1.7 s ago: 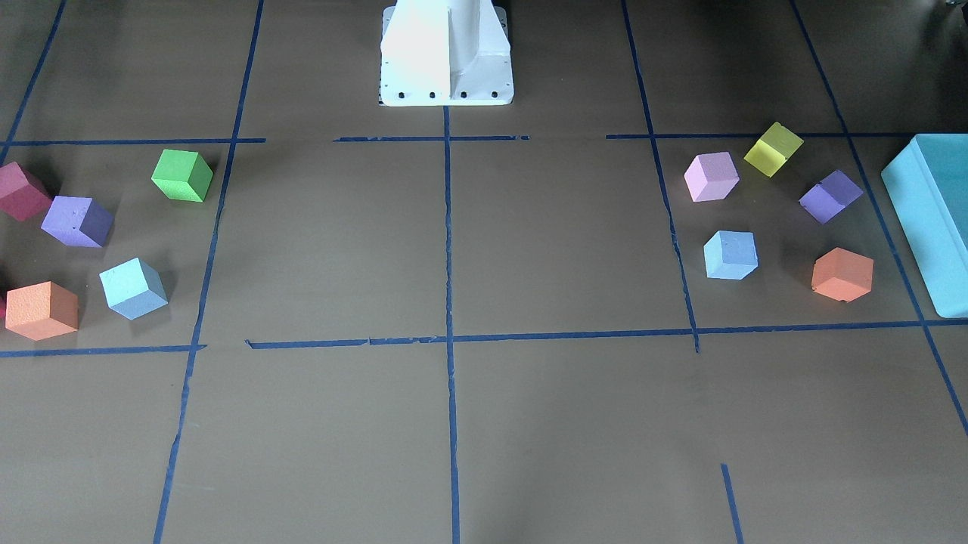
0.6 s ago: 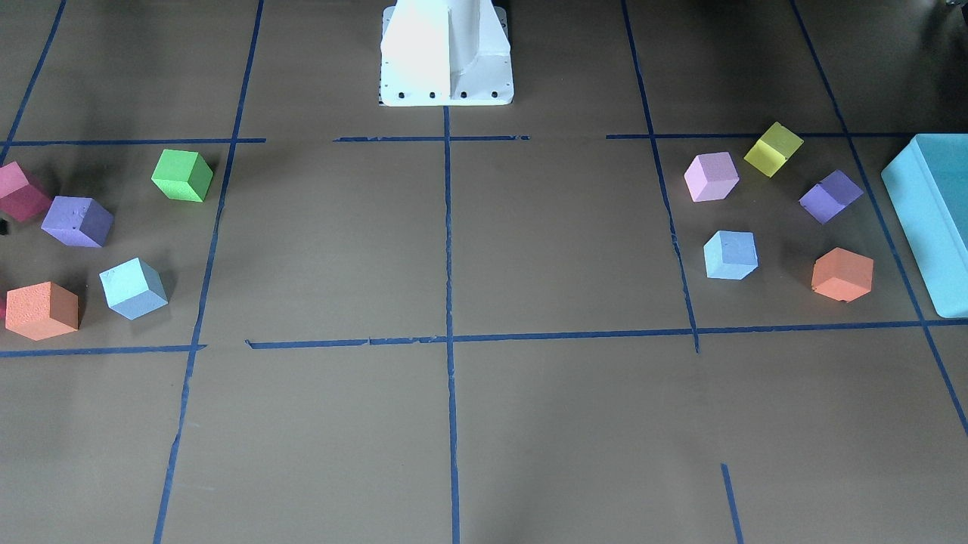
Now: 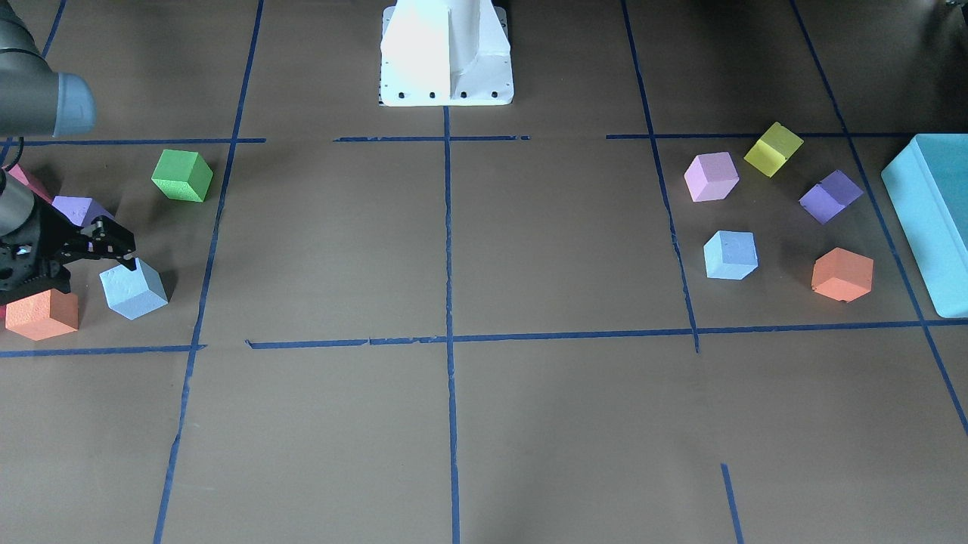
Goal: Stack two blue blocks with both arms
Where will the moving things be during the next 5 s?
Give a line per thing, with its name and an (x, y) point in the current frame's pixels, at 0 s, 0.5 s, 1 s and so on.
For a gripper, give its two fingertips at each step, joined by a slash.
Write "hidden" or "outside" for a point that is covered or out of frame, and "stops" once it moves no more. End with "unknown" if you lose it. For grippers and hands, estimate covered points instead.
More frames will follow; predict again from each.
light blue block: (133, 289) (136, 289) (138, 290) (223, 295) (337, 300) (412, 292) (433, 285) (448, 280) stops
robot's right gripper: (131, 268)/(70, 289) (156, 277)/(99, 298) (163, 281)/(115, 300) (207, 295)/(172, 306) (357, 298)/(322, 300) (449, 285)/(417, 283) (468, 277)/(430, 275) (487, 275)/(432, 273) (422, 297)/(362, 296) (224, 293)/(157, 307) outside

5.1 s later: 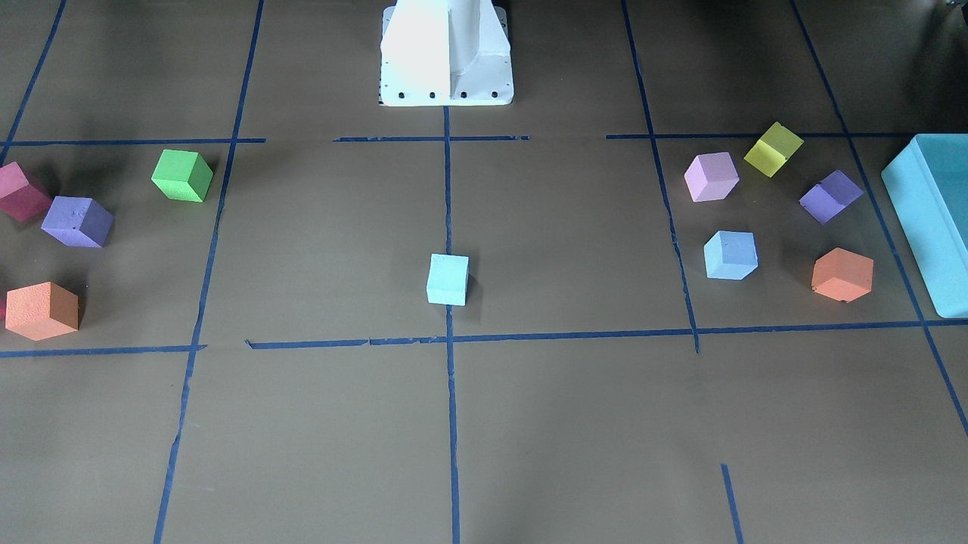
light blue block: (731, 255) (731, 255) (731, 255) (731, 255) (727, 256) (723, 256) (712, 257) (624, 254) (536, 251) (484, 255) (446, 260)
robot's left gripper: outside (962, 243)/(900, 228) (841, 250)/(786, 239) (781, 252)/(729, 245) (764, 254)/(713, 249) (755, 257)/(707, 254) (727, 261)/(696, 257) (674, 262)/(643, 259) (555, 248)/(522, 245) (477, 260)/(444, 256) (463, 262)/(432, 259)

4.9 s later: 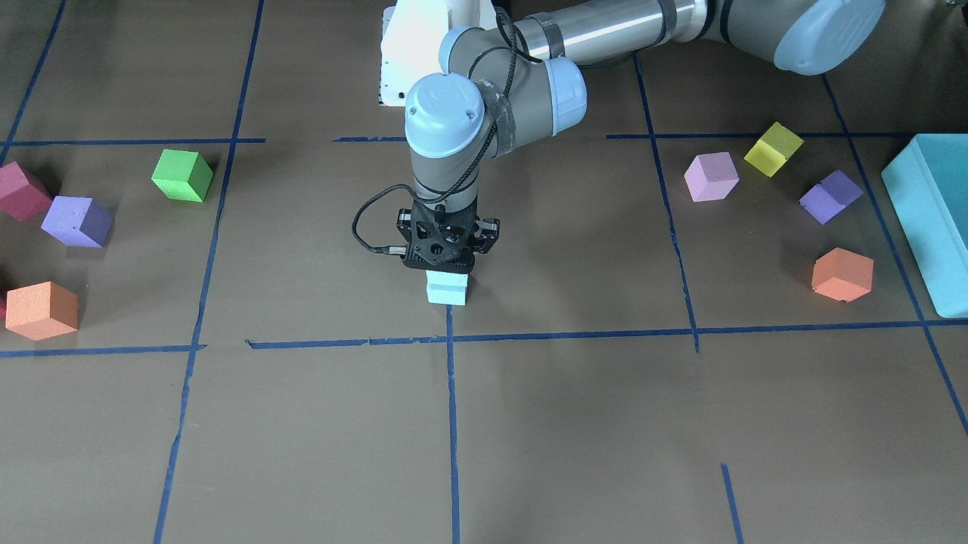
robot's left gripper: (463, 263)/(432, 259) (464, 263)/(429, 259) (476, 267)/(417, 261) (574, 265)/(513, 255) (795, 245)/(733, 224) outside/(930, 185) outside/(963, 172) outside stops

